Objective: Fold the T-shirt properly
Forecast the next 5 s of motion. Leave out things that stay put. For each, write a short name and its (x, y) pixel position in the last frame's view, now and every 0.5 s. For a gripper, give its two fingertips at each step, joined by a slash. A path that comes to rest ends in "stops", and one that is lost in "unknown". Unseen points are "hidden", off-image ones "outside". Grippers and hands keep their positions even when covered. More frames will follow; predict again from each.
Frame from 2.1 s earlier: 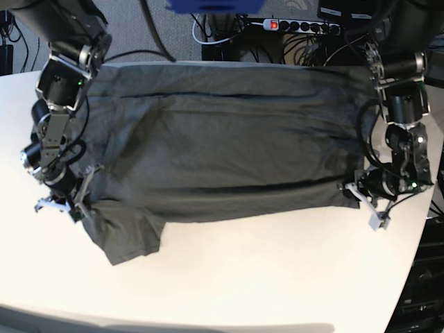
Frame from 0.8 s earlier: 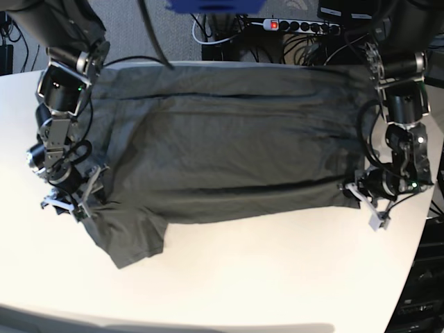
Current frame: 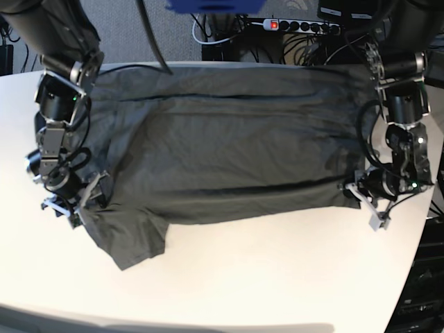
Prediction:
dark grey T-shirt: (207, 146) (207, 146) (207, 147) (207, 147) (198, 145) (186, 143) (185, 143) stops
robot's left gripper: (348, 195)/(346, 195) (348, 195)/(345, 195) (348, 195)/(345, 195) (348, 195)/(345, 195) (347, 196)/(345, 196) (348, 197)/(346, 197) (356, 204)/(354, 204) (356, 201)/(354, 201) (366, 210)/(363, 210) (380, 154)/(378, 154) (392, 174)/(390, 174)
robot's right gripper: (101, 205)/(83, 212) (100, 197)/(82, 204) (102, 195)/(83, 202) (100, 196)/(96, 197) (75, 185)/(73, 186) (78, 174)/(76, 175) (85, 190)/(83, 192) (78, 184)/(76, 186) (80, 170)/(78, 171) (87, 164)/(86, 166) (82, 172)/(80, 174)

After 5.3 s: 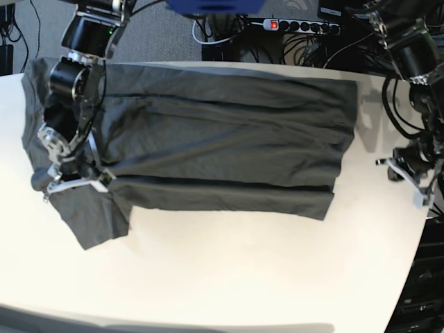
robot's left gripper: (393, 179)/(391, 179) (384, 184)/(382, 183) (381, 203)/(363, 199) (363, 214)/(346, 213) (353, 215)/(337, 216) (347, 216)/(330, 218) (338, 213)/(322, 217) (329, 218)/(313, 220) (323, 220)/(307, 224) (318, 219)/(301, 223) (313, 217)/(309, 218)
robot's right gripper: (76, 185)/(74, 187) (73, 202)/(71, 204) (71, 188)/(69, 189) (72, 174)/(70, 175) (72, 175)/(70, 177) (68, 163)/(67, 165) (69, 154)/(68, 156) (69, 147)/(68, 149) stops

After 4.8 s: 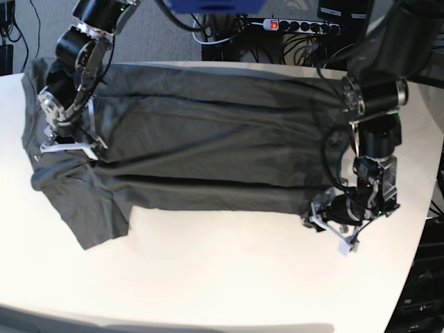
robot's left gripper: (316, 218)/(305, 221) (313, 215)/(311, 216) (319, 212)/(317, 212) (327, 209)/(325, 210) stops
robot's right gripper: (70, 147)/(68, 148) (68, 155)/(66, 156) (55, 224)/(53, 226) (65, 261)/(63, 262) (94, 230)/(92, 232) (114, 234)/(112, 235) (114, 242)/(101, 252) (127, 243)/(114, 253) (133, 244)/(119, 253) (121, 252)/(106, 257) (129, 245)/(114, 249)

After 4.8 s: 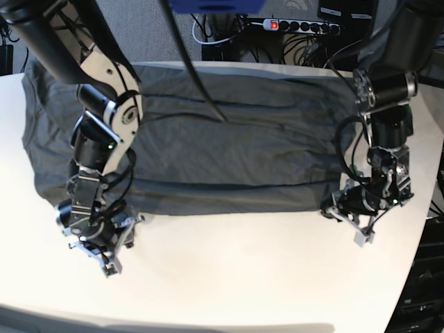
robot's right gripper: (129, 246)/(114, 250) (131, 246)/(116, 250) (134, 237)/(111, 242) (141, 235)/(119, 241) (138, 243)/(116, 248) (141, 239)/(119, 244) (135, 239)/(113, 244) (136, 239)/(114, 243) (136, 235)/(115, 240) (129, 237)/(122, 238) (126, 237)/(125, 238)

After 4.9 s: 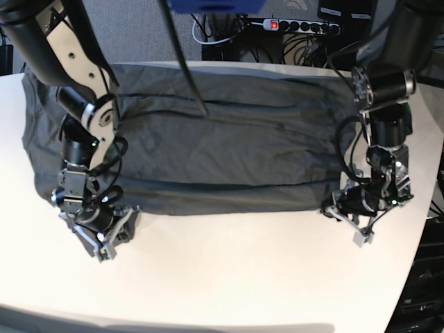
robot's right gripper: (126, 237)/(125, 238) (116, 240)/(115, 240) (99, 235)/(98, 235) (104, 233)/(93, 235) (121, 241)/(99, 245) (126, 246)/(104, 248) (127, 247)/(106, 249) (127, 239)/(106, 241) (129, 238)/(108, 240) (132, 237)/(110, 238) (125, 238)/(116, 238)

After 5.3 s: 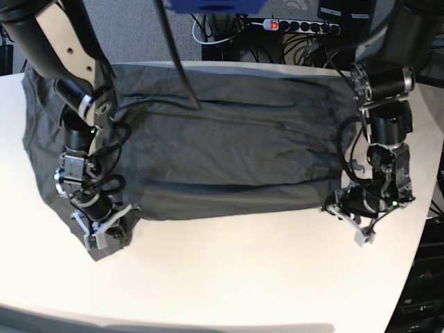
dark grey T-shirt: (183, 145) (183, 145) (183, 144) (184, 142) (184, 138) (184, 131) (185, 124) (186, 120) (186, 119) stops
robot's left gripper: (331, 211)/(329, 211) (331, 211)/(329, 211) (332, 211)/(330, 212) (333, 227)/(331, 227) (332, 214)/(330, 214) (337, 208)/(335, 208) (352, 178)/(350, 178) (351, 170)/(349, 170) stops
robot's right gripper: (121, 238)/(120, 238) (120, 240)/(119, 240) (97, 233)/(96, 233) (83, 226)/(81, 226) (69, 200)/(68, 200) (67, 187)/(66, 187) (61, 154)/(59, 154) (54, 137)/(53, 137) (54, 122)/(53, 122) (53, 100)/(52, 100) (77, 85)/(76, 85)

